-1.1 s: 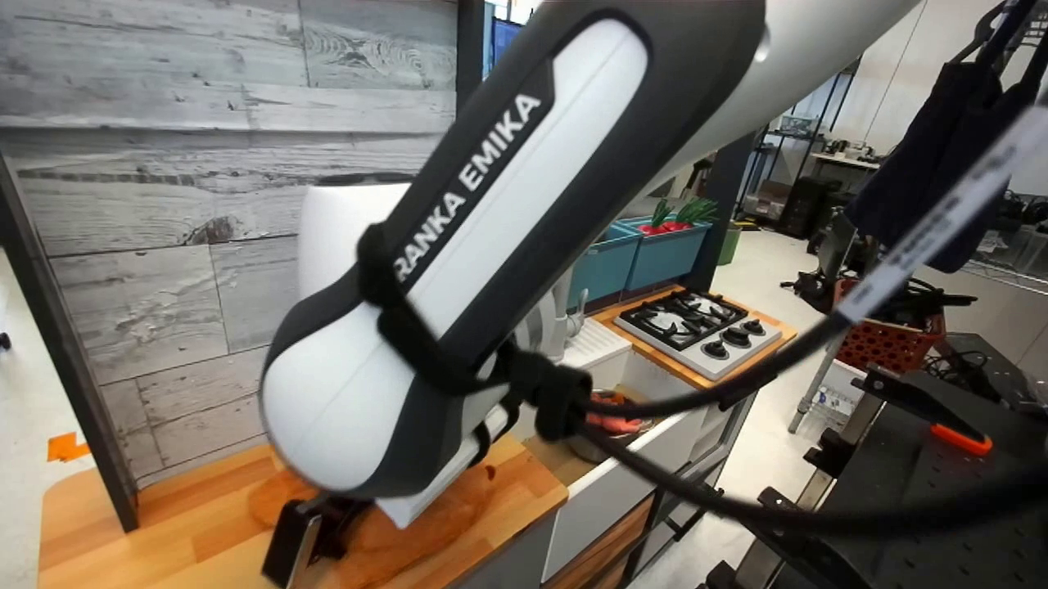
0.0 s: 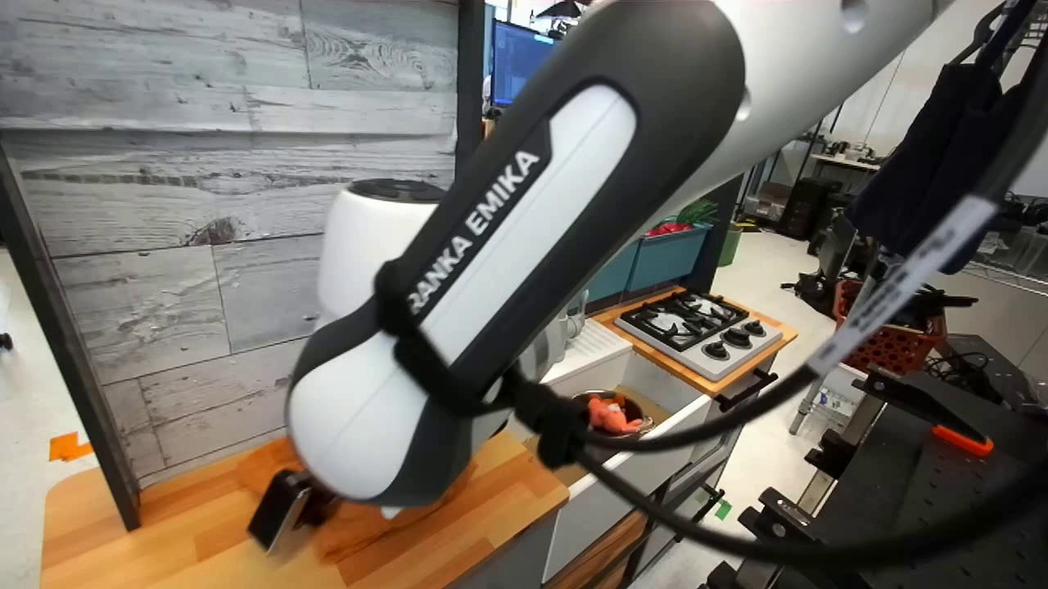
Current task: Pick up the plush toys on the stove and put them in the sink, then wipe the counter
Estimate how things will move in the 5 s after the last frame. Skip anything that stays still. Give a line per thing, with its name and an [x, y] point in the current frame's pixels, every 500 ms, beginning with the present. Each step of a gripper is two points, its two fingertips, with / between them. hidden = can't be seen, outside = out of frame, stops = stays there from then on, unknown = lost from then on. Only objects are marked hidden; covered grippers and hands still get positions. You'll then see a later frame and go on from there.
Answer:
orange towel: [352, 488] [434, 438] hidden hidden hidden hidden [361, 545] [369, 520] [377, 495] [367, 494] hidden
gripper: [378, 483]/[307, 540] [451, 446]/[393, 485] [304, 551]/outside [295, 567]/outside [461, 479]/[395, 518] [457, 487]/[390, 532] outside [317, 528]/outside [423, 458]/[357, 496] [382, 493]/[309, 552] [312, 560]/outside

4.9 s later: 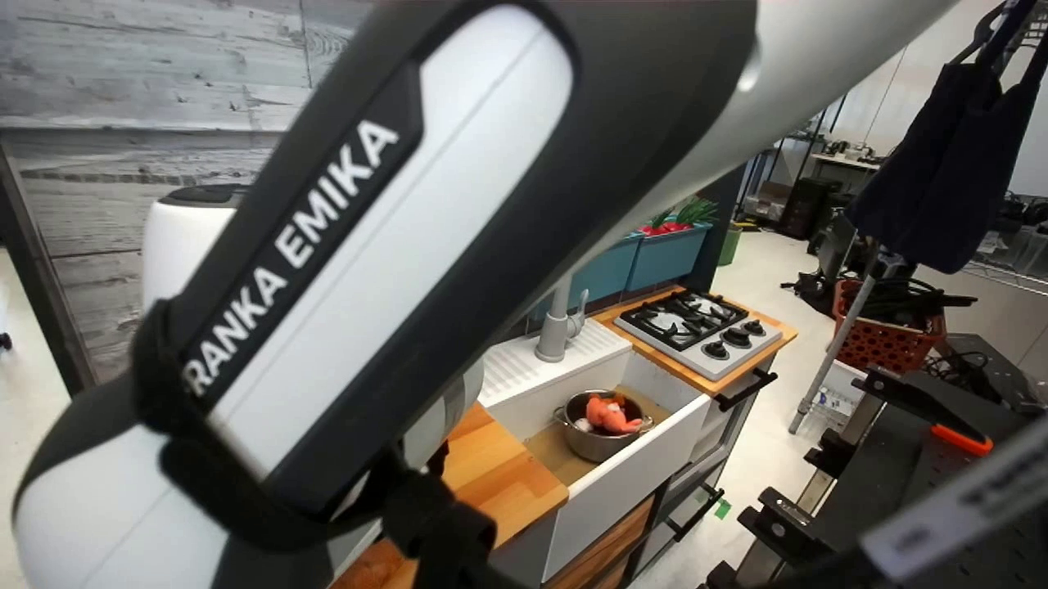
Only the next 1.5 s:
gripper: [306, 563]/outside [420, 507]/[346, 562] [458, 491]/[391, 538] [404, 429]/[322, 489]

